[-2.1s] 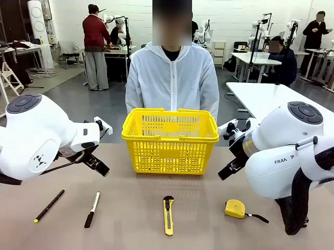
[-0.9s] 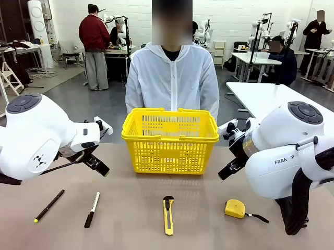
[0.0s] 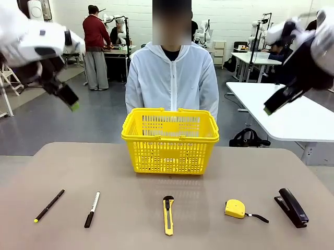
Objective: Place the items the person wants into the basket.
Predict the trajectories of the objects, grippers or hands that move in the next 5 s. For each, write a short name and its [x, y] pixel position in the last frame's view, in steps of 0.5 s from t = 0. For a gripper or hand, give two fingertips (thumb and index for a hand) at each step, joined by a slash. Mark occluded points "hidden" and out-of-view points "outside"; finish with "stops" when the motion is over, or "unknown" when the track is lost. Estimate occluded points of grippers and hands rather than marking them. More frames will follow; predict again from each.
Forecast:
hand on the right: outside outside outside outside outside outside [223, 102]/[228, 106] [269, 144]/[281, 151] [261, 148]/[278, 160] [257, 148]/[275, 160] [255, 148]/[273, 160]
robot's left gripper: [76, 112]/[56, 97] [73, 94]/[52, 79] [55, 84]/[42, 80] outside outside stops
robot's right gripper: [293, 98]/[266, 113] [297, 86]/[268, 102] [317, 87]/[297, 95] outside outside outside outside outside outside outside [331, 159]/[305, 156]

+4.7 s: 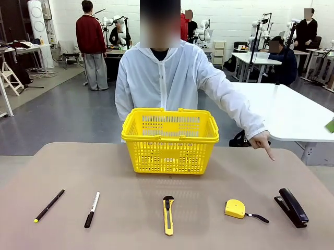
black stapler: [292, 208] [292, 208] [292, 208] [292, 208] [292, 208] [292, 208] [292, 208] [294, 209] [297, 209] [292, 176] [281, 120]
hand on the right: [256, 148]/[274, 160] [254, 148]/[272, 160] [254, 149]/[271, 162] [254, 149]/[270, 161] [253, 150]/[269, 163] [253, 151]/[269, 165] [253, 152]/[269, 166] [253, 152]/[269, 166] [253, 151]/[269, 165] outside outside
robot's right gripper: outside/[330, 129] [323, 167]/[298, 164] [318, 170]/[293, 167] [317, 172]/[292, 170] [304, 190]/[280, 190] [300, 194]/[277, 196] [300, 197]/[277, 198] [294, 203]/[287, 204] [296, 204]/[288, 204] [304, 182]/[295, 183] [287, 111]/[278, 112]

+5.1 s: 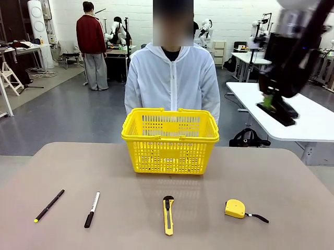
black stapler: [279, 109] [241, 112] [203, 114] [187, 115] [185, 122] [182, 133] [172, 144] [158, 156] [155, 158] stops
robot's right gripper: [274, 104]/[266, 106] [200, 108]/[193, 110] [185, 111]/[180, 113] [184, 111]/[179, 114] [182, 118]/[178, 122] [177, 134]/[175, 137] [178, 132]/[175, 137] [178, 127]/[173, 136] [202, 95]/[192, 104] [283, 107]/[261, 116] [300, 117]/[278, 125]

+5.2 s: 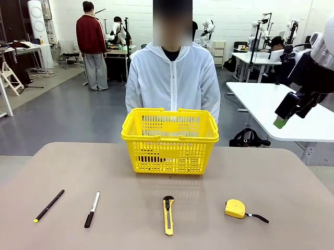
hand on the left: outside outside outside outside outside outside [130, 113]/[125, 116] [106, 128]/[101, 134] [103, 150]/[97, 167] stops
robot's left gripper: outside outside outside outside outside outside outside outside outside outside [47, 152]/[16, 148]
robot's right gripper: [300, 117]/[278, 126] [307, 110]/[285, 118] outside outside stops

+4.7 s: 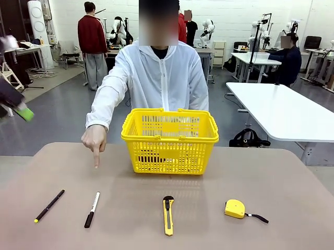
hand on the left: [102, 151]/[96, 168] [105, 149]/[100, 166] [108, 147]/[102, 164] [109, 146]/[103, 163] [110, 146]/[104, 162] [110, 145]/[104, 162] [110, 146]/[104, 162] [110, 146]/[104, 162] [109, 146]/[104, 160] [109, 146]/[103, 159] outside
robot's left gripper: [26, 113]/[5, 113] [59, 164]/[24, 161] [81, 182]/[49, 182] [81, 183]/[49, 183] [90, 193]/[59, 190] [109, 211]/[79, 205] [108, 215]/[81, 211] [101, 213]/[74, 212] [99, 215]/[79, 215] [94, 218]/[82, 217] [92, 216]/[87, 216]

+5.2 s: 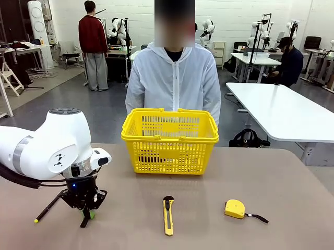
white marker with black cap: [90, 210] [85, 205] [46, 182] [98, 134] [136, 117] [147, 116] [154, 121] [162, 126] [176, 154] [181, 163] [181, 163]
robot's left gripper: [91, 216]/[87, 216] [85, 212]/[80, 212] [46, 186]/[41, 184] [101, 134]/[98, 133] [140, 120]/[137, 118] [140, 119]/[137, 117] [151, 121]/[149, 119] [159, 129]/[158, 127] [160, 135]/[156, 122] [160, 134]/[156, 122] [160, 133]/[155, 120]

